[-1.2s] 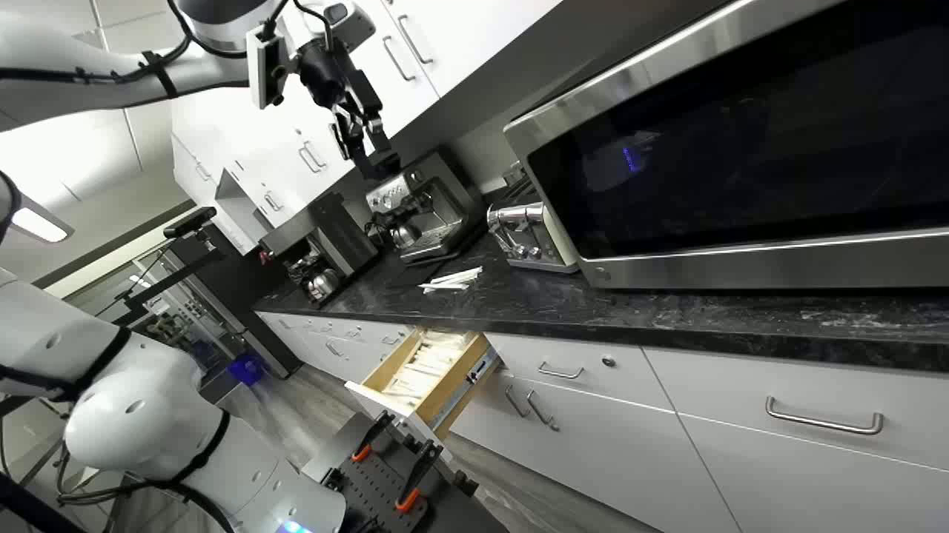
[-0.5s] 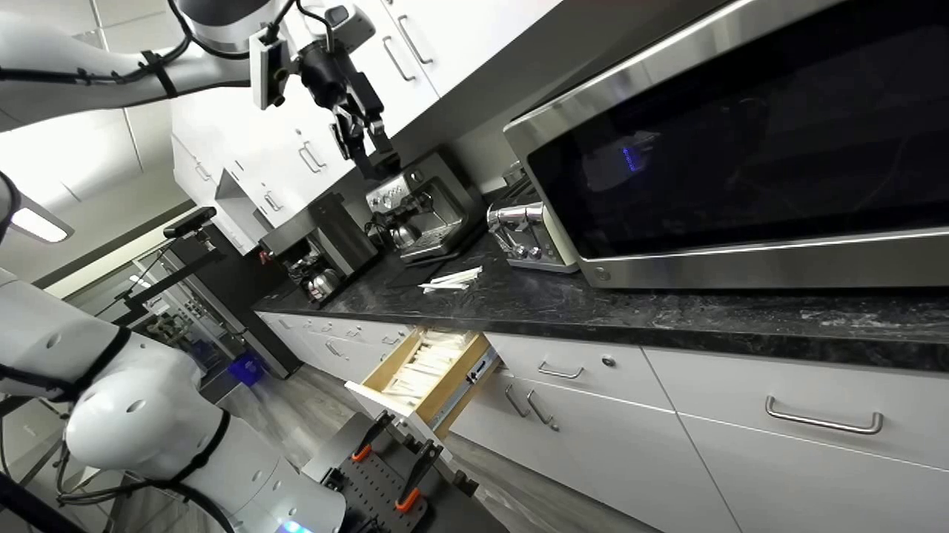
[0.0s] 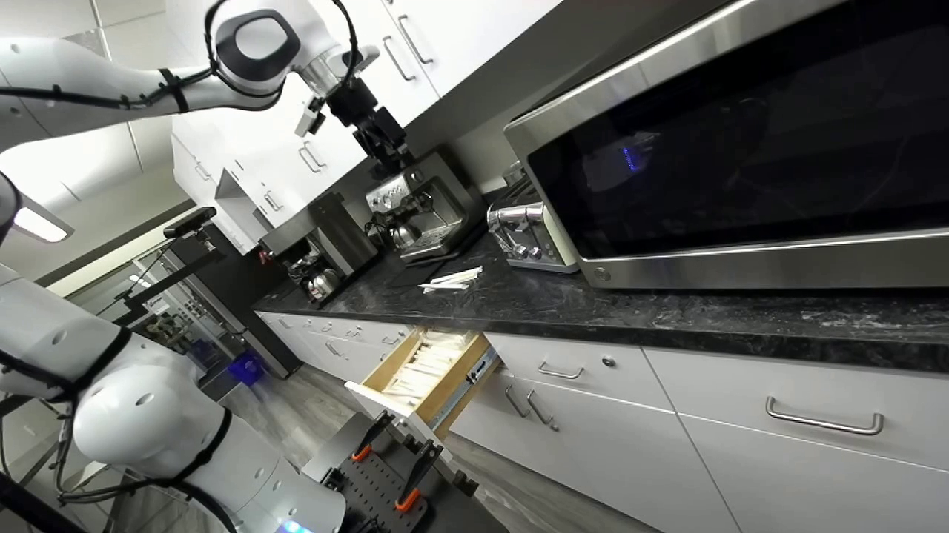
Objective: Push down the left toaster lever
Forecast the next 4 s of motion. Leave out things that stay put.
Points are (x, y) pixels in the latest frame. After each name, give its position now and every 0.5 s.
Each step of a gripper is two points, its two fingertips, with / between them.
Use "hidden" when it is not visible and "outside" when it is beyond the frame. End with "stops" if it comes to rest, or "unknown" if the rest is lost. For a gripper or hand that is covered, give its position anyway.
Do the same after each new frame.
gripper: (413, 164)/(396, 172) (442, 184)/(426, 187) (443, 184)/(427, 188) (464, 216)/(455, 217) (483, 222)/(482, 222) (491, 223)/(491, 223) (497, 229)/(497, 229) (504, 241)/(504, 241) (506, 244)/(506, 244)

